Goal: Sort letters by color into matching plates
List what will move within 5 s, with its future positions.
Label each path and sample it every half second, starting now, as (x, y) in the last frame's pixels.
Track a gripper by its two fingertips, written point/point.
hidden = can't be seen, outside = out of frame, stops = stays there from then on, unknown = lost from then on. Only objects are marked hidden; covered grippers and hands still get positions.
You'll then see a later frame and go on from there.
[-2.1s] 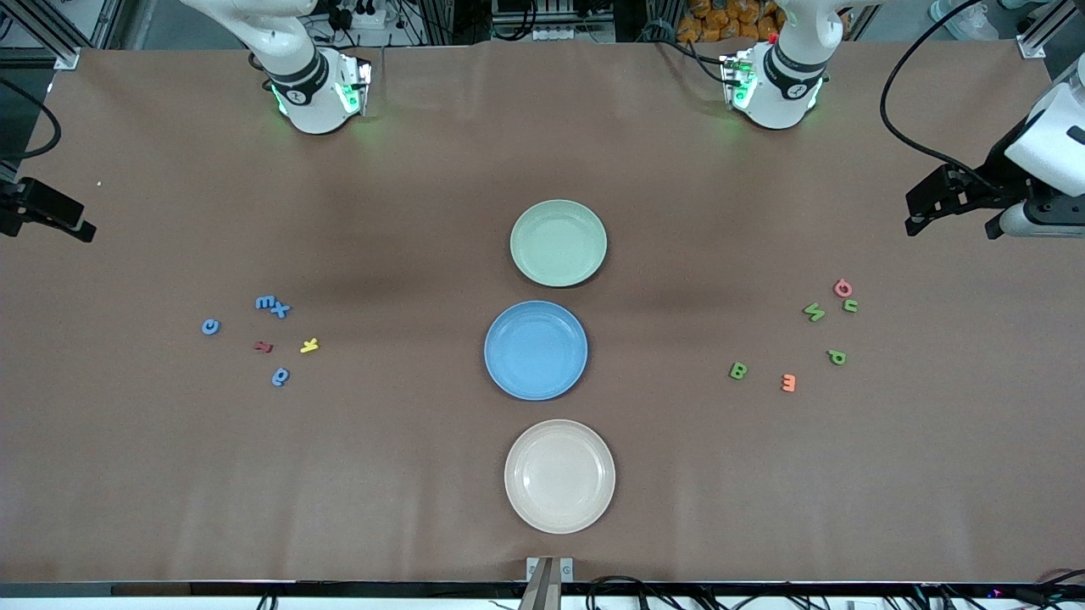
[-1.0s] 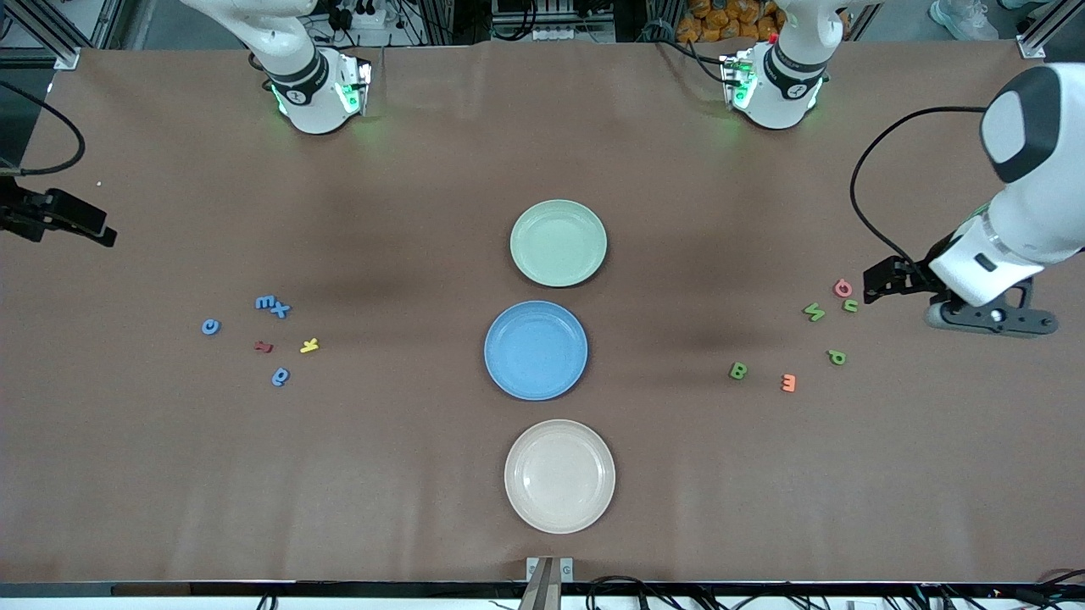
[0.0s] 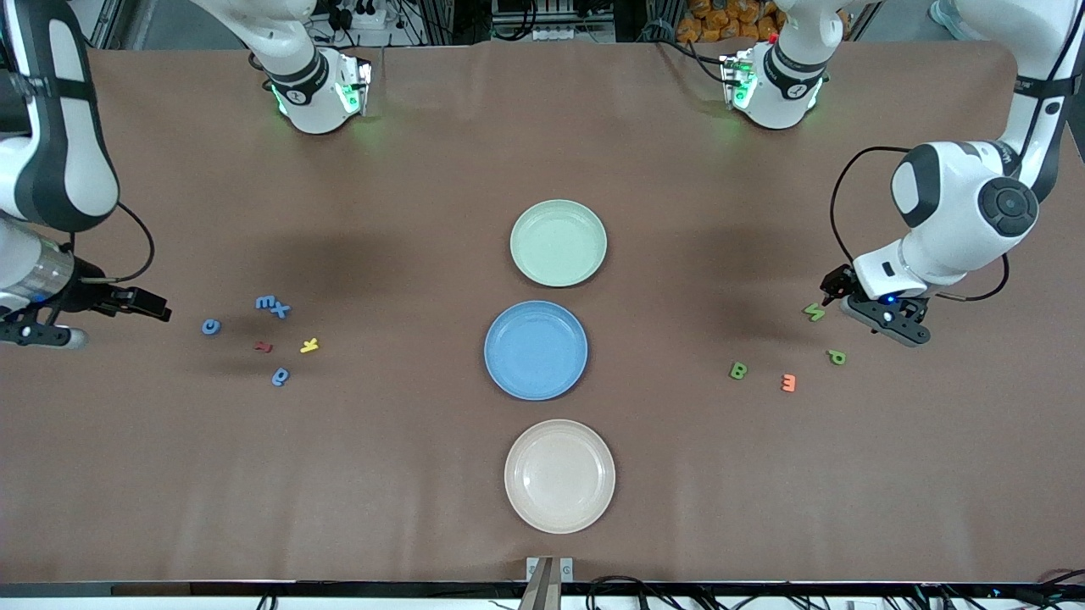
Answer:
robot's left gripper: (827, 304)/(873, 328) (818, 305)/(856, 335) (810, 304)/(845, 335) (800, 298)/(834, 327) (798, 298)/(827, 325) (799, 302)/(821, 323) (806, 310)/(817, 320) (793, 314)/(805, 324) (748, 302)/(763, 311) (685, 281)/(701, 287) (632, 249)/(648, 252)
robot's right gripper: (116, 311)/(165, 316) (136, 326)/(180, 329) (162, 336)/(205, 339) (175, 328)/(216, 331) (183, 326)/(219, 329) (190, 326)/(223, 329) (196, 328)/(217, 330) (199, 329)/(214, 330) (195, 338)/(211, 340) (271, 359)/(286, 363) (359, 353)/(374, 358)

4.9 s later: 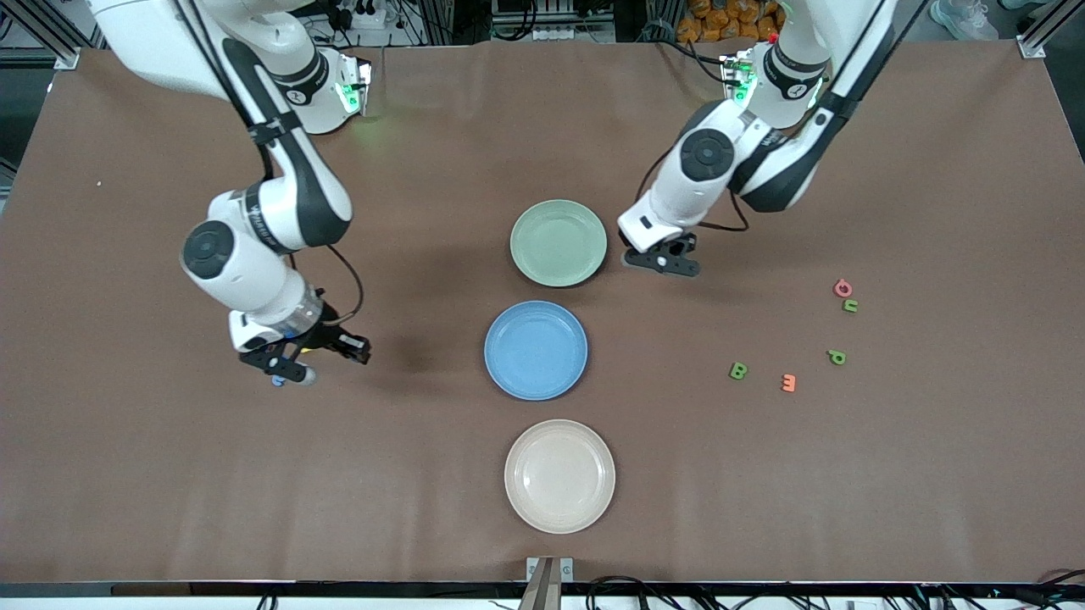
robot's left gripper: (640, 254)/(655, 257) (594, 232)/(610, 233) (567, 232)/(582, 231) (563, 229)/(578, 228) (564, 237)/(581, 236) (561, 252)/(603, 249) (642, 288)/(690, 293) (699, 323)/(746, 338) (715, 346)/(759, 365) (726, 356)/(767, 375) (728, 360)/(763, 376)
robot's right gripper: (347, 355)/(362, 359) (428, 353)/(443, 360) (480, 366)/(494, 373) (514, 361)/(528, 368) (508, 352)/(538, 366) (452, 365)/(493, 379) (343, 373)/(382, 392) (283, 370)/(309, 404) (267, 370)/(288, 405) (272, 361)/(298, 392) (276, 367)/(295, 386)

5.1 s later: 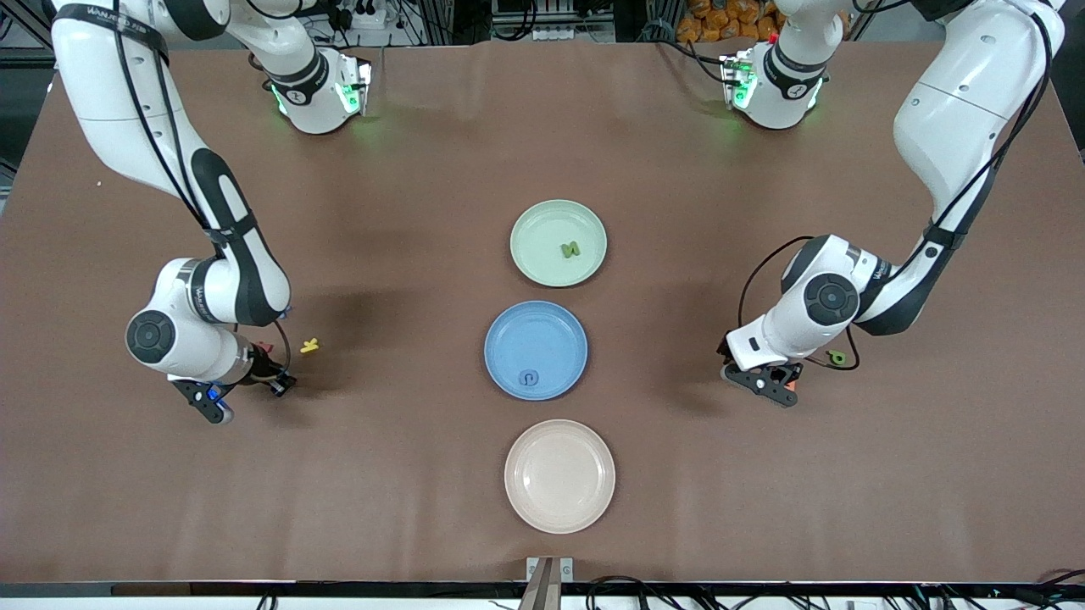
blue lowercase letter g: (280, 376) hidden hidden (355, 385) (426, 369) hidden (510, 349) stops
robot's left gripper: (728, 361)/(762, 377) (727, 364)/(755, 377) (734, 367)/(748, 374) (736, 370)/(748, 375) (741, 374)/(754, 380) (749, 356)/(763, 362) (720, 321)/(734, 326) (647, 270)/(661, 272) (571, 230)/(585, 231) (544, 227)/(556, 226) (535, 244)/(570, 239)
robot's right gripper: (277, 369)/(291, 382) (275, 367)/(284, 374) (280, 379)/(290, 385) (349, 382)/(361, 385) (443, 358)/(456, 357) (493, 347)/(509, 344) (485, 354)/(525, 346) (377, 387)/(425, 377) (295, 401)/(338, 375) (255, 377)/(291, 343) (257, 352)/(290, 317)

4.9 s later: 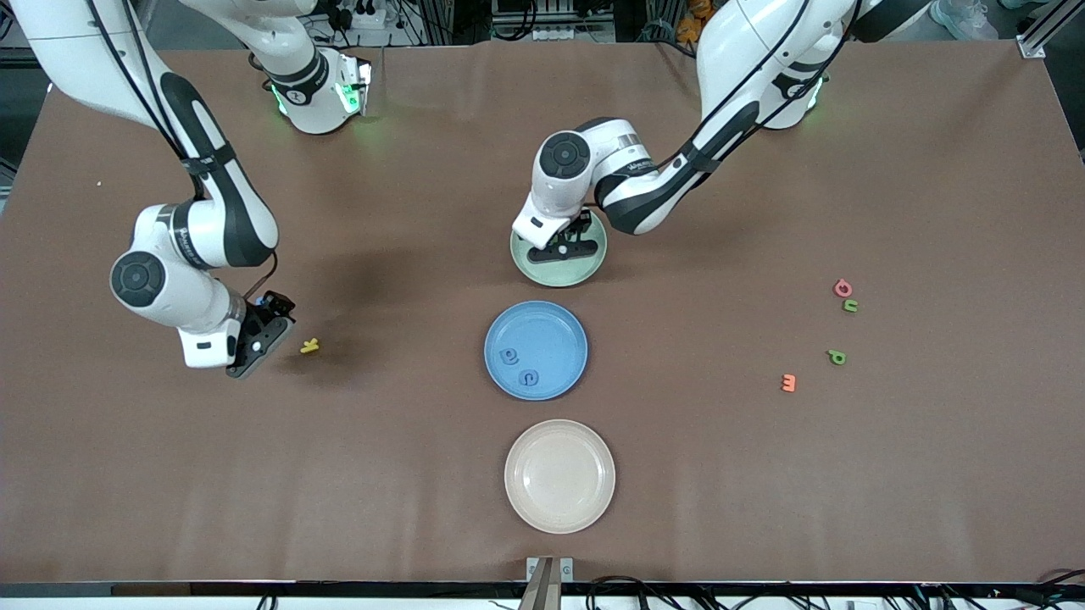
robot's left gripper: (534, 240)/(566, 236) (600, 287)/(646, 284) (698, 306)/(745, 308) (785, 321)/(833, 326) (812, 327)/(857, 337) (816, 336)/(855, 347) (823, 343)/(856, 352) (822, 347)/(853, 356) (824, 350)/(849, 357) stops
robot's right gripper: (256, 354)/(289, 320) (259, 340)/(288, 304) (250, 339)/(277, 302) (258, 338)/(282, 302) (261, 337)/(285, 301) (265, 332)/(289, 296) (270, 327)/(291, 295) (278, 320)/(286, 308) (278, 320)/(286, 308) (280, 321)/(290, 309) (297, 322)/(309, 312)

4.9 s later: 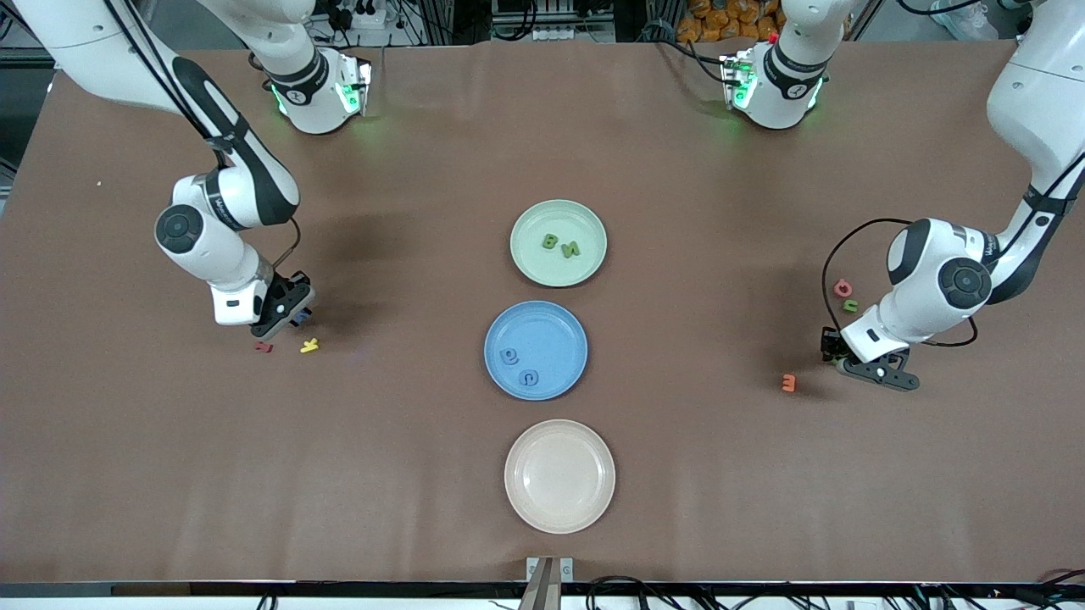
blue letter X: (300, 317) hidden hidden hidden (509, 336) stops
green letter P: (836, 358) (836, 358) hidden hidden hidden hidden hidden hidden hidden (549, 227) (549, 227)
robot's left gripper: (827, 357)/(845, 362) (822, 358)/(839, 363) (784, 352)/(801, 356) (713, 328)/(731, 330) (640, 295)/(656, 294) (578, 253)/(595, 249) (551, 229)/(567, 225) (538, 231)/(564, 223) (535, 249)/(576, 237) (566, 279)/(609, 268) (635, 296)/(681, 291)
robot's right gripper: (295, 322)/(306, 312) (337, 320)/(351, 313) (409, 317)/(424, 313) (483, 322)/(498, 322) (502, 336)/(517, 338) (481, 338)/(520, 343) (410, 359)/(454, 368) (253, 385)/(293, 409) (197, 376)/(225, 412) (189, 354)/(202, 397) (202, 325)/(208, 368)

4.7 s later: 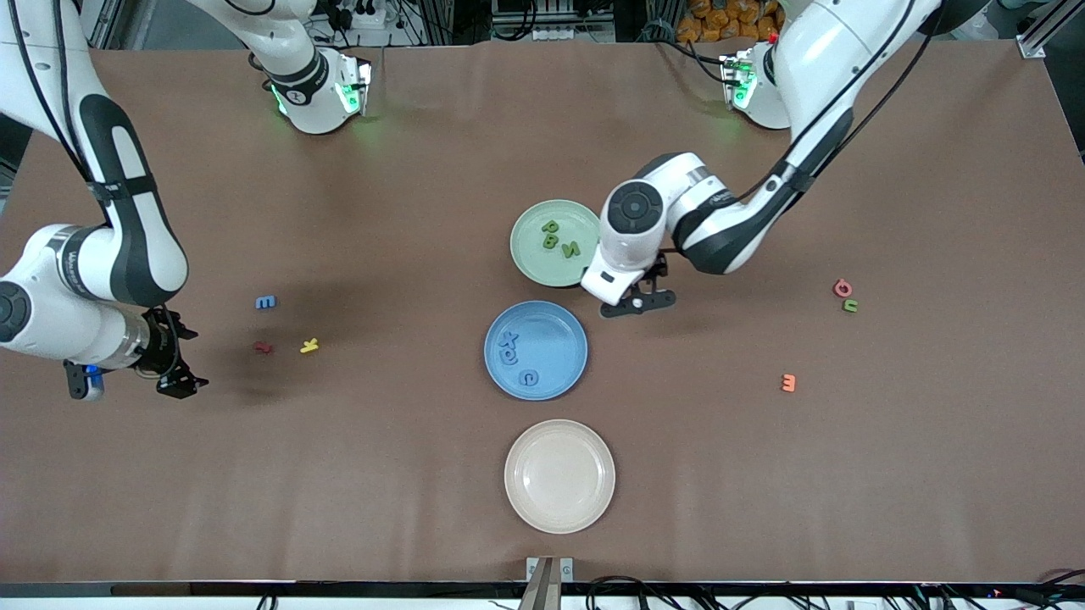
blue letter E: (264, 303) (264, 303) (264, 303) (264, 303) (264, 303) (264, 303) (264, 303) (264, 303) (264, 303) hidden (317, 352)
robot's left gripper: (599, 288)/(643, 279) (661, 301)/(707, 297) (710, 307)/(759, 305) (758, 304)/(808, 309) (790, 295)/(837, 307) (811, 289)/(856, 303) (828, 286)/(871, 303) (834, 288)/(878, 302) (827, 298)/(870, 307) (830, 303)/(868, 311) (837, 302)/(872, 310)
robot's right gripper: (192, 338)/(202, 382) (220, 313)/(224, 354) (241, 301)/(242, 341) (251, 290)/(253, 329) (258, 286)/(261, 324) (263, 284)/(266, 316) (266, 289)/(268, 311) (266, 294)/(268, 309) (265, 297)/(268, 307) (250, 319)/(259, 325) (293, 346)/(305, 348)

